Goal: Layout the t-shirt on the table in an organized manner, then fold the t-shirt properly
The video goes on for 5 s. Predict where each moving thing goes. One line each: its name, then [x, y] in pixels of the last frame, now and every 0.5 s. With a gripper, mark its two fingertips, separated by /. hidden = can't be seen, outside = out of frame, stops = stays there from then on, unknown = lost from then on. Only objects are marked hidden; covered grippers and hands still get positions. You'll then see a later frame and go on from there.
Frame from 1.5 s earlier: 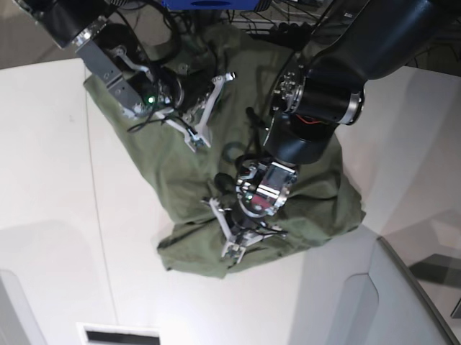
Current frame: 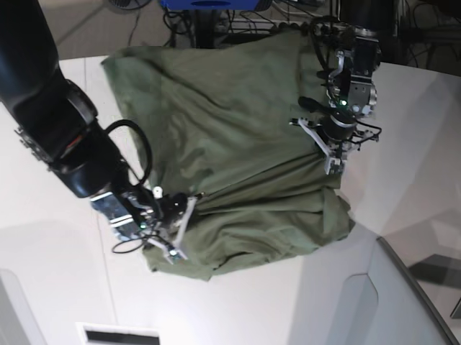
green t-shirt: [230, 149] [218, 155] [206, 161] [193, 167] [225, 152] [235, 149] [236, 152] [237, 153] [238, 155] stops
robot's left gripper: [327, 149]/[327, 149] [346, 203]/[346, 203] [301, 194]/[301, 194] [284, 152]/[284, 152] [316, 203]/[316, 203] [307, 252]/[307, 252] [319, 153]/[319, 153] [322, 134]/[322, 134] [329, 134]/[329, 134] stops
robot's right gripper: [178, 213]/[178, 213] [118, 200]/[118, 200] [121, 192]/[121, 192] [120, 191]/[120, 191] [161, 120]/[161, 120] [175, 180]/[174, 180] [115, 188]/[110, 188] [103, 160]/[91, 156] [113, 161]/[103, 156] [96, 170]/[91, 165] [103, 175]/[86, 153]

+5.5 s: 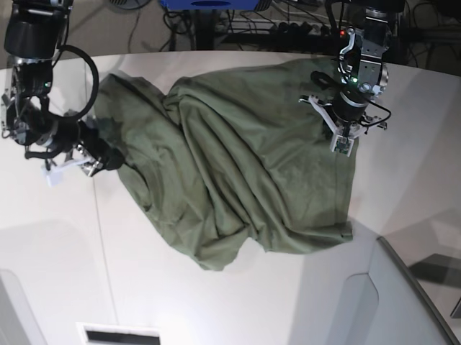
green t-shirt: [240, 155] [240, 155] [241, 168] [234, 169] [234, 171] [240, 175] [247, 180] [248, 180] [248, 180] [254, 183] [256, 191]
robot's left gripper: [331, 134]/[331, 134] [331, 134]/[331, 134] [369, 152]/[369, 152] [359, 146]/[359, 146] [347, 126]/[347, 126] [371, 155]/[371, 155] [389, 148]/[389, 148] [384, 124]/[384, 124] [386, 123]/[386, 123] [387, 118]/[387, 118] [387, 115]/[387, 115]
robot's right gripper: [122, 166]/[104, 148] [112, 160]/[111, 159] [80, 202]/[79, 201] [56, 210]/[55, 209] [55, 209]/[54, 208] [79, 217]/[78, 216] [78, 235]/[58, 228] [117, 144]/[85, 131] [114, 125]/[113, 125] [91, 214]/[90, 214] [85, 214]/[72, 207]

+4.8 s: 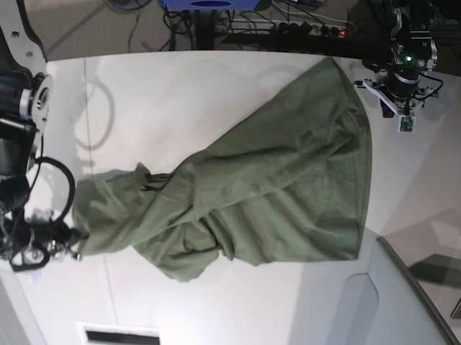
green t-shirt: [256, 191] [257, 192] [259, 194] [272, 188] [272, 188] [271, 185] [271, 184] stops
robot's left gripper: [387, 116]/[387, 116] [346, 112]/[346, 112] [346, 109]/[346, 109] [367, 105]/[367, 105] [367, 105]/[367, 105] [371, 99]/[371, 99] [368, 103]/[368, 103] [369, 102]/[369, 102] stops
robot's right gripper: [79, 244]/[70, 238] [123, 179]/[108, 174] [147, 183]/[139, 171] [156, 165]/[149, 153] [167, 160]/[163, 154] [158, 159]/[158, 159] [188, 141]/[179, 141] [175, 138]/[169, 137] [205, 149]/[176, 151] [185, 160]/[158, 162] [171, 152]/[170, 152]

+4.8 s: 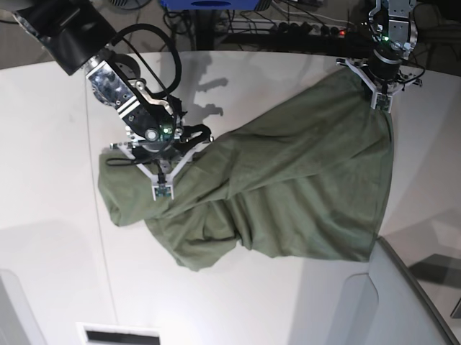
green t-shirt: [271, 184] [267, 176] [262, 169] [259, 165] [255, 160] [252, 156] stops
robot's left gripper: [371, 100]/[371, 100] [381, 108]/[381, 108] [392, 118]/[392, 118] [392, 118]/[392, 118] [400, 114]/[400, 114] [405, 98]/[405, 98] [402, 102]/[402, 102] [402, 102]/[402, 102] [384, 85]/[384, 85] [384, 45]/[376, 50] [367, 38]/[358, 47]
robot's right gripper: [179, 159]/[163, 160] [167, 142]/[166, 142] [153, 111]/[152, 111] [126, 86]/[125, 87] [197, 93]/[158, 90] [153, 104]/[129, 86] [165, 113]/[141, 97] [161, 116]/[147, 105] [156, 104]/[155, 103] stops

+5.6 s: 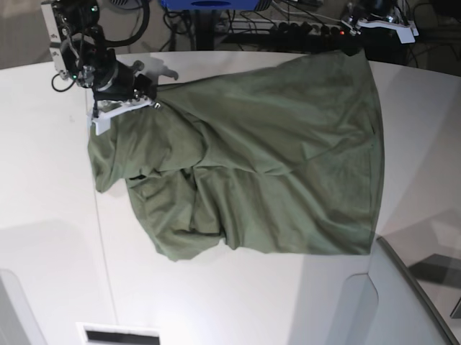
green t-shirt: [251, 155] [251, 155] [250, 154] [250, 153] [250, 158] [249, 192] [245, 239] [242, 285] [221, 304] [184, 330] [190, 329]
robot's left gripper: [361, 37]/[348, 52] [356, 43]/[345, 56] [355, 45]/[348, 55] [353, 48]/[349, 53] [365, 57]/[365, 58] [417, 166]/[417, 166] outside/[460, 272] outside outside outside outside
robot's right gripper: [151, 101]/[150, 100] [150, 101]/[149, 100] [146, 102]/[145, 102] [146, 102]/[145, 102] [143, 108]/[142, 107] [144, 187]/[143, 187] [144, 278]/[142, 278] outside outside outside outside

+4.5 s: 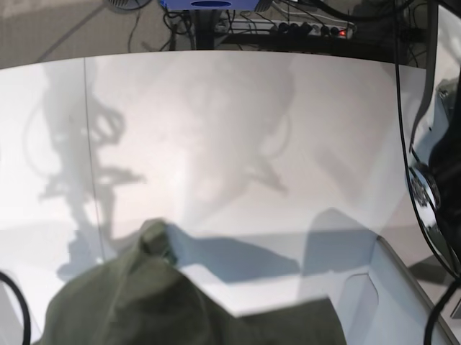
green t-shirt: [184, 331] [189, 329] [195, 325] [201, 313] [168, 333] [173, 338] [197, 252] [199, 230] [206, 224] stops
robot's left gripper: outside outside outside outside outside outside [358, 196]/[357, 196] [353, 167]/[352, 167] [388, 176]/[378, 175] [392, 177]/[381, 177] [385, 175]/[374, 176]
robot's right gripper: outside outside outside outside outside [62, 329]/[60, 328] [118, 195]/[117, 194] [124, 156]/[122, 156] [132, 162]/[125, 161] [73, 183]/[66, 176] [80, 194]/[67, 180]

